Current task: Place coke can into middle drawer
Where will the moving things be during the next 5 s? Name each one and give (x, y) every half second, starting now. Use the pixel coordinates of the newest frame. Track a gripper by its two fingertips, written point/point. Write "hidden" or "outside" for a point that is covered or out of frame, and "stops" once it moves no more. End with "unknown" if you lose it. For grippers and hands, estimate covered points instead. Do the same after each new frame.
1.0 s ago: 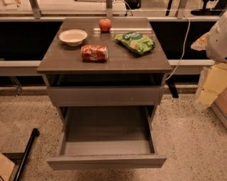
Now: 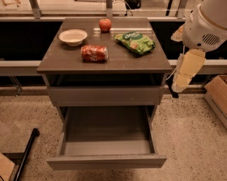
robot gripper: (176, 90)/(172, 38) (167, 88)/(165, 38) (149, 84)/(150, 37) (132, 76)/(135, 35) (115, 67)/(121, 34) (111, 69)/(117, 37) (106, 70)/(114, 41) (99, 69)/(108, 43) (95, 69)/(105, 45) (94, 66)/(102, 47) (94, 62)/(99, 49)

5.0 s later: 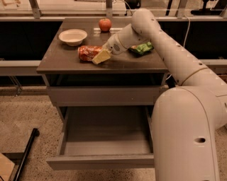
red coke can: (91, 53) (90, 52) (94, 50) (99, 62) (102, 81) (103, 99) (103, 107) (104, 114) (105, 123) (107, 133) (109, 138)
robot gripper: (94, 62)/(99, 49) (94, 60)/(99, 46) (99, 59)/(103, 45) (106, 71)/(109, 55) (109, 91)/(112, 74) (110, 110)/(113, 92) (109, 117)/(113, 100) (108, 124)/(113, 108) (109, 133)/(113, 117) (111, 141)/(114, 127) (112, 146)/(115, 132)

